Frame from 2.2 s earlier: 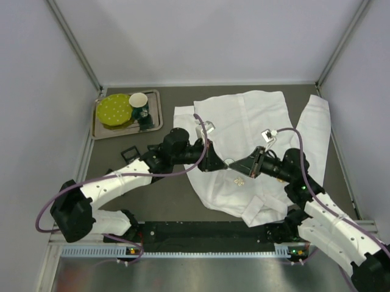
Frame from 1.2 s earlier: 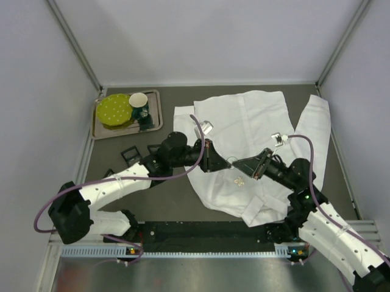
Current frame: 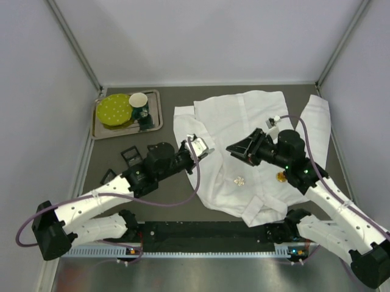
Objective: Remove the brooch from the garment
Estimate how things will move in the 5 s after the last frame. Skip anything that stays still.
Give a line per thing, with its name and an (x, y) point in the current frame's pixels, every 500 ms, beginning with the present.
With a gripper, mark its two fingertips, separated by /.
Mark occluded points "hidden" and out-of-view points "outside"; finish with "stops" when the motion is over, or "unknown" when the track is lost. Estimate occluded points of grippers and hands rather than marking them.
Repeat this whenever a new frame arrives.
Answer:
round blue brooch: (211, 150) (210, 151) (210, 156) stops
robot's left gripper: (207, 153)/(207, 153) (203, 151)/(203, 152) (206, 157)/(206, 158) (205, 155)/(205, 156) (206, 156)/(206, 157) (206, 157)/(206, 157) (206, 157)/(206, 158) (205, 158)/(205, 159) (206, 158)/(206, 160) (200, 153)/(207, 165) (175, 151)/(187, 154)
robot's right gripper: (227, 148)/(230, 152) (214, 146)/(217, 151) (213, 150)/(214, 153) (214, 153)/(216, 157) (212, 155)/(213, 158) (212, 155)/(212, 156) (211, 156)/(212, 156) (211, 156)/(211, 157) (210, 156)/(210, 156) (214, 150)/(214, 150) (210, 155)/(210, 155)

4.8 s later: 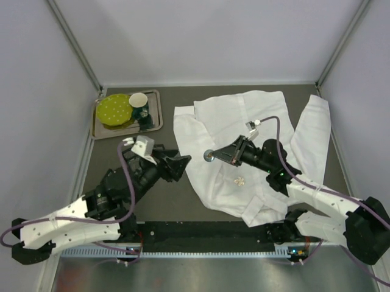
round blue brooch: (209, 156) (209, 158) (209, 157) (207, 156) (206, 155) (204, 154) (202, 153) (198, 151) (169, 154) (144, 158) hidden
robot's left gripper: (178, 151)/(190, 156) (183, 151)/(192, 151) (195, 154)/(197, 153) (198, 156)/(199, 156) (200, 156)/(201, 156) (200, 155)/(200, 154) (200, 154)/(200, 154) (193, 152)/(193, 152) (152, 155)/(152, 155) (143, 161)/(143, 161) (139, 163)/(139, 163)
robot's right gripper: (212, 153)/(212, 153) (212, 156)/(212, 156) (213, 154)/(213, 154) (210, 153)/(210, 153) (208, 153)/(208, 153) (207, 151)/(207, 151) (207, 151)/(207, 151) (207, 150)/(212, 152) (220, 143)/(229, 145) (214, 152)/(222, 153) (215, 157)/(222, 158)

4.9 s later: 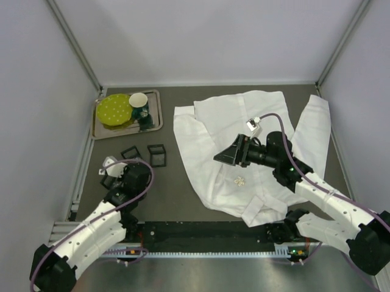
round blue brooch: hidden (146, 159) (153, 156) (155, 155) stops
robot's left gripper: (139, 164)/(139, 164) (143, 160)/(143, 160) (152, 157)/(152, 157) (154, 155)/(154, 155) (156, 157)/(156, 157) stops

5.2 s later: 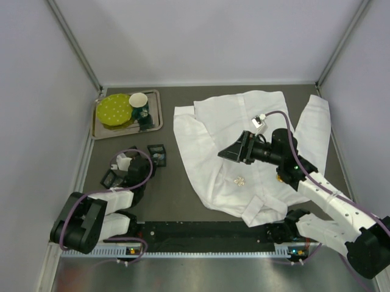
robot's left gripper: (157, 159)/(157, 158) (157, 162)/(157, 160) (155, 163)/(156, 157) (152, 162)/(155, 152) (170, 142)/(178, 134) (221, 151)/(229, 153) (239, 173)/(243, 177) stops
robot's right gripper: (219, 153)/(227, 154) (219, 153)/(227, 154) (219, 153)/(227, 155) (220, 154)/(227, 155) (225, 167)/(235, 167) (241, 175)/(252, 180) (251, 180)/(259, 184) (247, 180)/(250, 182) (244, 180)/(248, 182) stops

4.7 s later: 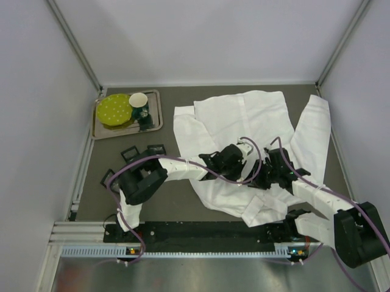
robot's left gripper: (239, 175)/(241, 177) (238, 175)/(240, 176) (238, 175)/(240, 176) (238, 175)/(240, 176) (236, 172)/(240, 176) (229, 169)/(237, 179) (232, 176)/(236, 184) (236, 178)/(238, 184) (238, 177)/(239, 178) stops
robot's right gripper: (244, 182)/(247, 184) (242, 181)/(245, 183) (241, 180)/(244, 182) (240, 180)/(243, 182) (241, 180)/(242, 181) (240, 179)/(241, 180) (240, 179)/(240, 179) (240, 179)/(240, 180) (240, 176)/(241, 178) (244, 172)/(250, 177) (245, 174)/(245, 174)

